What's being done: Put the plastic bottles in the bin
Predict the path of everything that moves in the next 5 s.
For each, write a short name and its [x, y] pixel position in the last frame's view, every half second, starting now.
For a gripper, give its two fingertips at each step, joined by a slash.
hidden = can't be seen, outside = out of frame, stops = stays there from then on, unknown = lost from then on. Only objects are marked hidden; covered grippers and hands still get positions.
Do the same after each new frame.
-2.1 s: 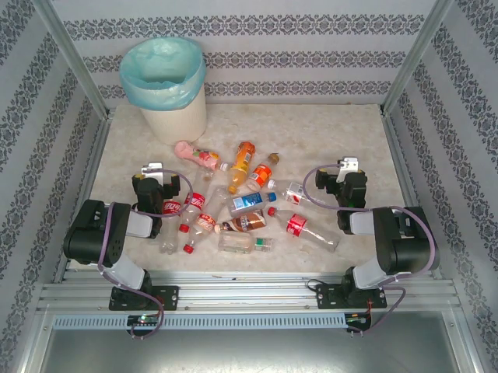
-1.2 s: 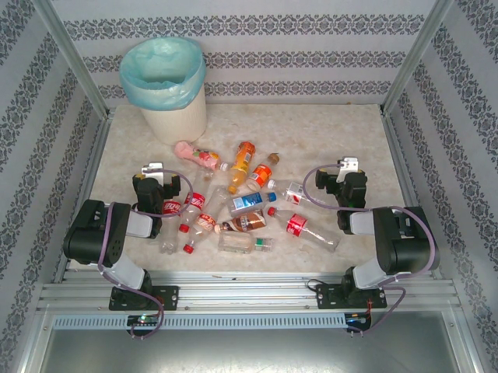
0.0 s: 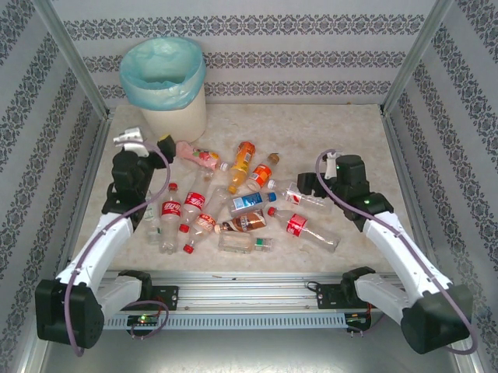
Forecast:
large cola bottle with red label: [306, 230] [306, 230] [305, 230] [305, 231] [305, 230] [296, 219] [285, 207] [279, 203] [271, 186] [229, 113] [176, 45]
robot's left gripper: [145, 138]/[169, 134] [240, 164]/[256, 182] [239, 164]/[254, 186] [235, 161]/[251, 184] [231, 158]/[248, 178] [251, 145]/[266, 152] [267, 159]/[275, 158] [270, 159]/[274, 159] [271, 159]/[271, 159] [184, 56]/[187, 55] [131, 13]/[136, 11]
robot's right gripper: [301, 178]/[324, 177] [298, 218]/[323, 215] [294, 233]/[319, 228] [296, 238]/[316, 233] [297, 237]/[311, 234] [292, 219]/[305, 217] [277, 210]/[289, 208] [272, 211]/[283, 209] [268, 213]/[284, 210] [283, 199]/[308, 194] [281, 197]/[306, 192]

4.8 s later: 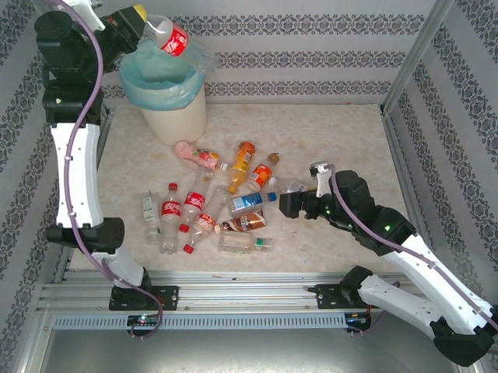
large cola bottle with red label: [182, 45] [167, 44] [157, 48] hidden hidden hidden hidden hidden hidden hidden hidden
clear water bottle with white cap: [301, 194] [301, 194] [301, 194] [301, 194] [301, 194] [301, 194] [301, 194] hidden hidden [298, 194] [302, 181]
robot's left gripper: [136, 10]/[140, 8] [107, 13]/[112, 10] [120, 20]/[124, 18] [167, 41]/[173, 40] [168, 59]/[176, 58] [167, 55]/[182, 53] [166, 41]/[181, 39] [200, 74]/[216, 79] [207, 145]/[222, 154] [205, 150]/[220, 158] [206, 149]/[221, 156]
robot's right gripper: [281, 197]/[306, 192] [282, 200]/[306, 196] [279, 204]/[303, 202] [272, 209]/[296, 207] [269, 210]/[294, 208] [273, 202]/[298, 199] [270, 197]/[297, 185] [265, 208]/[281, 187] [295, 201]/[318, 188] [297, 211]/[318, 199] [301, 202]/[315, 194]

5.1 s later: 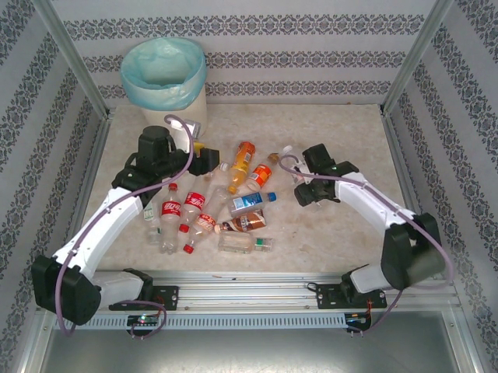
clear water bottle with white cap: [303, 176] [278, 168] [255, 173] [250, 174] [246, 167] [238, 145] [175, 44] [170, 68] hidden hidden [174, 79]
robot's left gripper: [207, 146]/[222, 152] [222, 125]/[235, 125] [234, 132]/[243, 132] [238, 140]/[246, 140] [240, 143]/[244, 144] [219, 113]/[224, 113] [135, 8]/[147, 8] [156, 42]/[165, 42] [170, 68]/[178, 68] [163, 67]/[179, 65] [152, 44]/[167, 41]
robot's right gripper: [303, 197]/[317, 190] [276, 193]/[289, 182] [259, 198]/[270, 187] [253, 198]/[264, 186] [251, 197]/[263, 185] [249, 198]/[270, 179] [246, 195]/[267, 177] [239, 208]/[258, 190] [236, 214]/[254, 196] [231, 215]/[249, 198] [231, 214]/[249, 197]

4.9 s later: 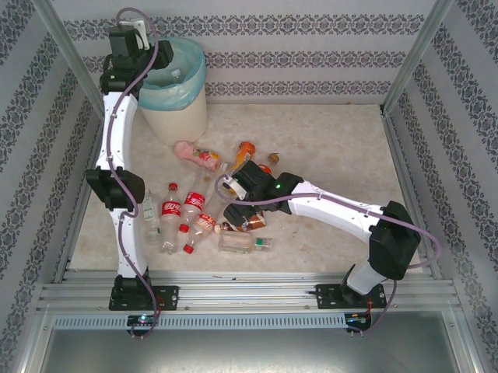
cola bottle with faded red label: [207, 218] [207, 218] [207, 218] [207, 218] [207, 218] [207, 218] [204, 218] [204, 216] [205, 210] [216, 190] [226, 184]
cola bottle with red label: [170, 219] [170, 219] [170, 219] [170, 219] [170, 219] [170, 219] [167, 219] [165, 219] [160, 219] stops
robot's left gripper: [153, 47]/[168, 44] [162, 35]/[179, 34] [196, 124]/[214, 132] [173, 180]/[192, 185] [149, 179]/[174, 182] [134, 180]/[162, 181] [135, 180]/[163, 181] [137, 180]/[165, 181] [138, 180]/[165, 181] [141, 156]/[168, 161] [196, 147]/[212, 155]
robot's right gripper: [230, 214]/[248, 197] [238, 201]/[257, 185] [242, 194]/[261, 181] [235, 221]/[238, 196] [217, 219]/[210, 199] [215, 213]/[205, 195] [216, 214]/[206, 199] [219, 217]/[208, 202] [218, 210]/[211, 202] [231, 193]/[228, 180] [250, 200]/[254, 189]

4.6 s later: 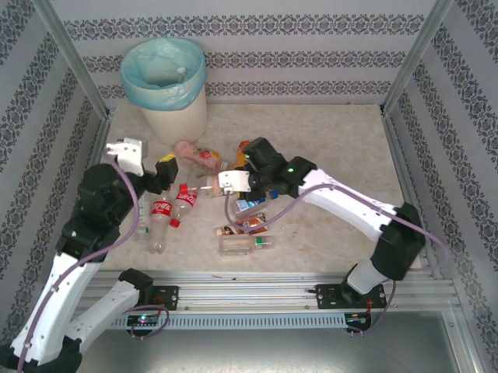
cola bottle with faded red label: [219, 186] [227, 184] [236, 182] [240, 180] [237, 180] [229, 164] [200, 91] [164, 53] [166, 76] hidden [175, 83]
robot's left gripper: [149, 148]/[175, 154] [200, 147]/[214, 153] [209, 144]/[220, 151] [213, 146]/[221, 151] [216, 148]/[223, 151] [215, 143]/[220, 144] [163, 48]/[174, 49] [141, 22]/[151, 21] [157, 53]/[165, 53] [164, 71]/[172, 70] [151, 58]/[164, 55]
robot's right gripper: [238, 192]/[236, 179] [251, 202]/[255, 190] [249, 202]/[252, 192] [246, 200]/[250, 189] [243, 200]/[247, 190] [239, 199]/[247, 181] [243, 189]/[260, 163] [247, 192]/[263, 165] [245, 196]/[260, 171] [235, 208]/[247, 184] [230, 208]/[241, 184]

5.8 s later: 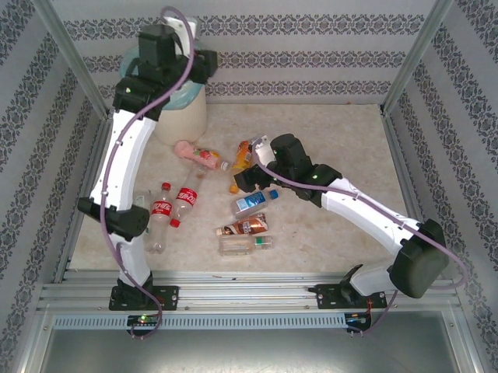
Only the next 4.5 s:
cola bottle with red label: [160, 219] [160, 219] [160, 219] [160, 219] [160, 219] [160, 219] [154, 218] [153, 218] [149, 217] [147, 217]
clear bottle with white-green label: [142, 216] [142, 216] [142, 216] [142, 216] [142, 216] [142, 216] [136, 216] [135, 216] [131, 216] [130, 216]
robot's left gripper: [199, 52]/[213, 54] [203, 132]/[217, 137] [184, 168]/[199, 173] [180, 172]/[195, 176] [152, 190]/[166, 186] [146, 188]/[161, 183] stops
robot's right gripper: [236, 176]/[255, 163] [245, 184]/[264, 173] [241, 203]/[253, 181] [231, 189]/[238, 166] [192, 206]/[188, 181] [186, 199]/[177, 174] [192, 206]/[183, 183] [187, 204]/[178, 181] [187, 205]/[178, 183] [200, 215]/[193, 199]

